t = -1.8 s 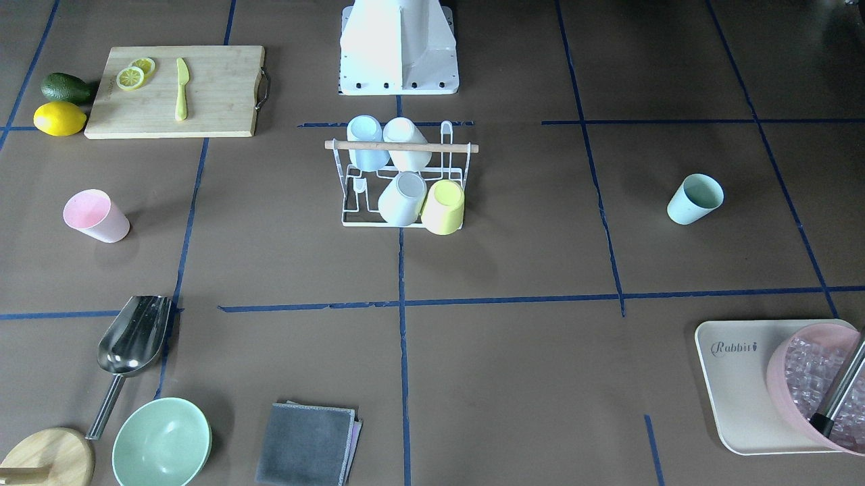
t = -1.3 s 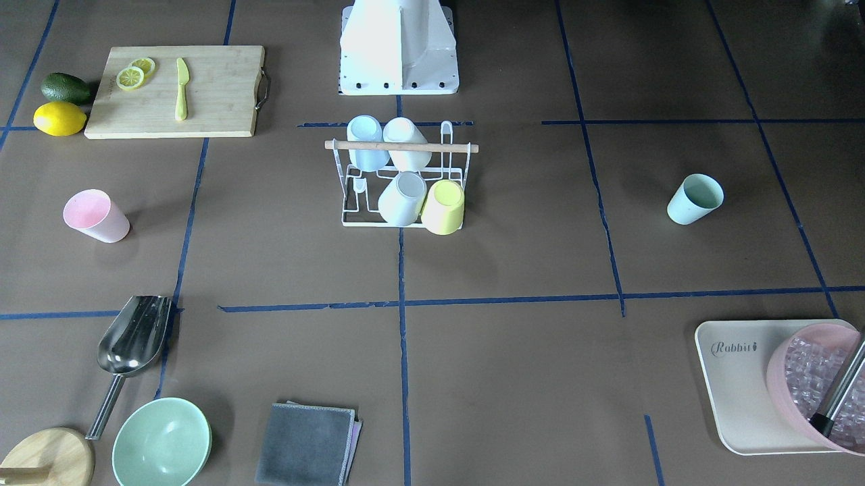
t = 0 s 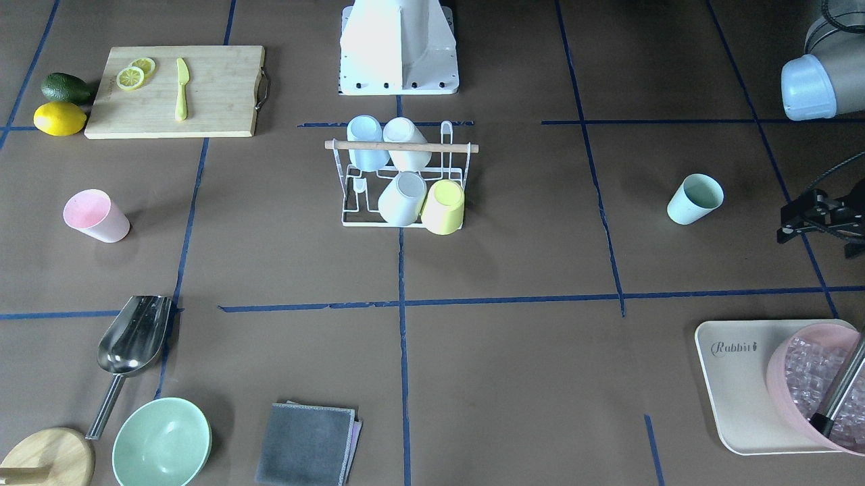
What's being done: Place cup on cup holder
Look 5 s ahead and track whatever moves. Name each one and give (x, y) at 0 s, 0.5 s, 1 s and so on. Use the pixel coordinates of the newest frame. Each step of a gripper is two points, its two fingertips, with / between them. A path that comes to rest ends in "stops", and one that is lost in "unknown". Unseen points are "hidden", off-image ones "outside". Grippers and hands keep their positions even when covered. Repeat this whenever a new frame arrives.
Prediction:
robot's left gripper: (844, 252)/(782, 239) (804, 236)/(744, 225) (732, 230)/(675, 216) (712, 226)/(660, 210) (717, 237)/(668, 220) (718, 243)/(669, 228) (718, 239)/(670, 226) (715, 229)/(668, 219) (712, 218)/(667, 208) (715, 211)/(670, 202) (715, 205)/(671, 196)
robot's right gripper: outside outside outside (16, 268)/outside (58, 254)/(2, 249) (80, 245)/(26, 239) (100, 237)/(48, 233) (112, 228)/(61, 225) (115, 222)/(65, 221) (113, 216)/(65, 219) (112, 213)/(66, 218)

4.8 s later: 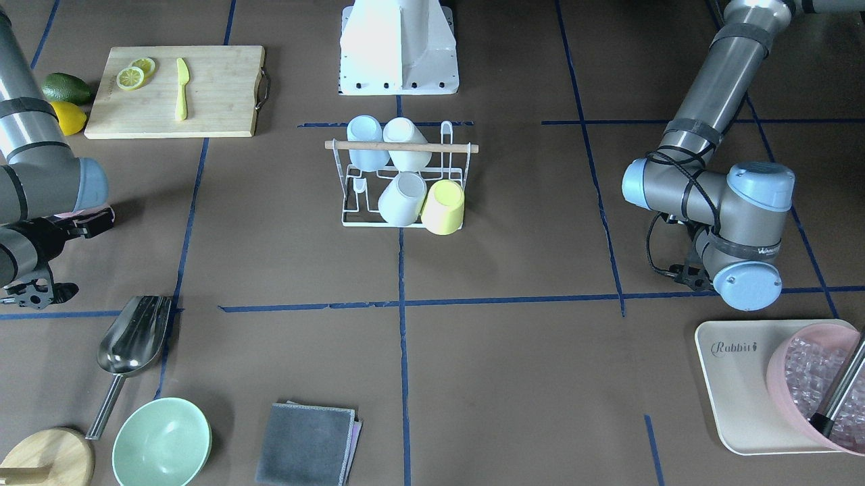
pink cup: (88, 208) hidden hidden hidden hidden hidden hidden (111, 251) (139, 262) (166, 272) (191, 283)
mint green cup: hidden hidden hidden (653, 193) (637, 197) (610, 204) (583, 211) (549, 193) (508, 145) (466, 98) (440, 65)
robot's left gripper: (715, 207)/(671, 198) (713, 203)/(671, 194) (698, 199)/(667, 191) (679, 204)/(648, 189) (643, 217)/(613, 193) (623, 234)/(595, 205) (612, 254)/(584, 220) (540, 229)/(515, 191) (488, 189)/(471, 150) (445, 139)/(430, 104) (437, 76)/(421, 44)
robot's right gripper: (110, 213)/(63, 218) (121, 210)/(76, 215) (120, 207)/(86, 210) (115, 205)/(83, 207) (122, 210)/(90, 213) (135, 232)/(101, 235) (135, 258)/(99, 262) (149, 278)/(114, 284) (180, 280)/(146, 291) (211, 287)/(179, 304) (234, 294)/(204, 320)

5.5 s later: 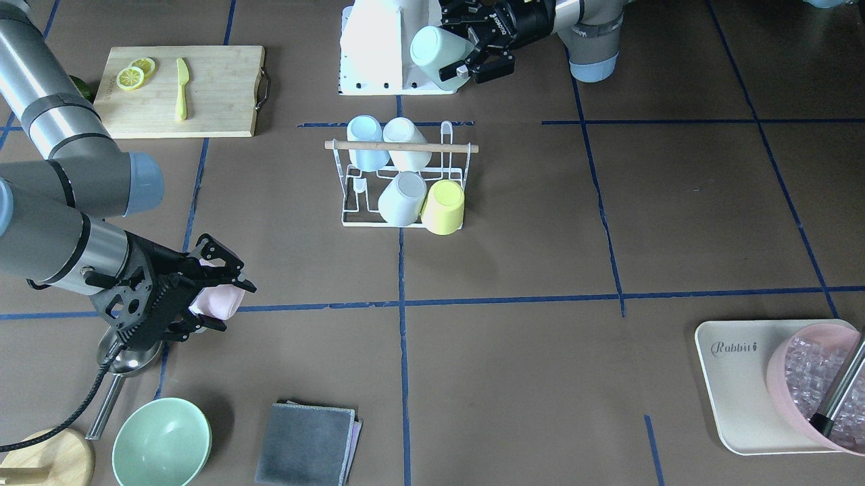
pink cup: (212, 294) (274, 259) (327, 216) (358, 154) (365, 154) (369, 163) (372, 172) (374, 173) (374, 171) (371, 179) (365, 191)
mint green cup: (442, 55) (441, 71) (439, 86) (434, 100) (436, 105) (438, 110) (440, 115) (444, 120) (449, 125) stops
robot's left gripper: (436, 77)/(419, 47) (434, 86)/(416, 58) (438, 110)/(418, 84) (430, 122)/(412, 96) (432, 122)/(414, 96) (435, 129)/(417, 103) (438, 135)/(420, 109) (444, 135)/(426, 110) (451, 136)/(430, 107) stops
robot's right gripper: (253, 290)/(227, 325) (297, 267)/(272, 307) (384, 199)/(362, 242) (400, 130)/(382, 178) (395, 151)/(376, 194) (412, 146)/(395, 186) (407, 154)/(392, 191) (408, 152)/(394, 188) (406, 152)/(391, 187) (401, 149)/(387, 185) (397, 142)/(376, 194)

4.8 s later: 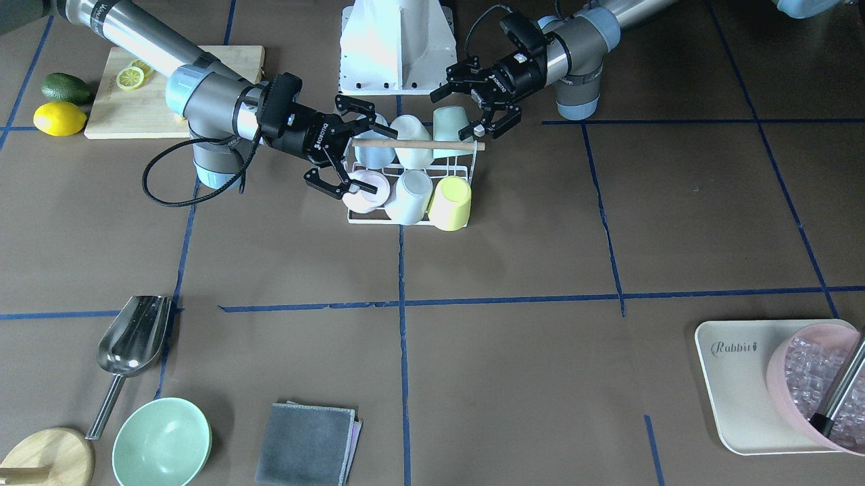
robot's left gripper: (456, 137)/(429, 103) (455, 125)/(427, 89) (464, 111)/(428, 75) (484, 112)/(438, 79) (547, 128)/(492, 101) (611, 145)/(554, 122) (663, 147)/(607, 128) (707, 164)/(658, 145) (773, 193)/(724, 180) outside/(818, 170) outside
robot's right gripper: (399, 139)/(380, 190) (383, 168)/(358, 221) (355, 222)/(320, 275) (337, 262)/(292, 306) (293, 287)/(237, 319) (234, 283)/(174, 310) (182, 269)/(122, 296) (47, 264)/outside outside outside outside

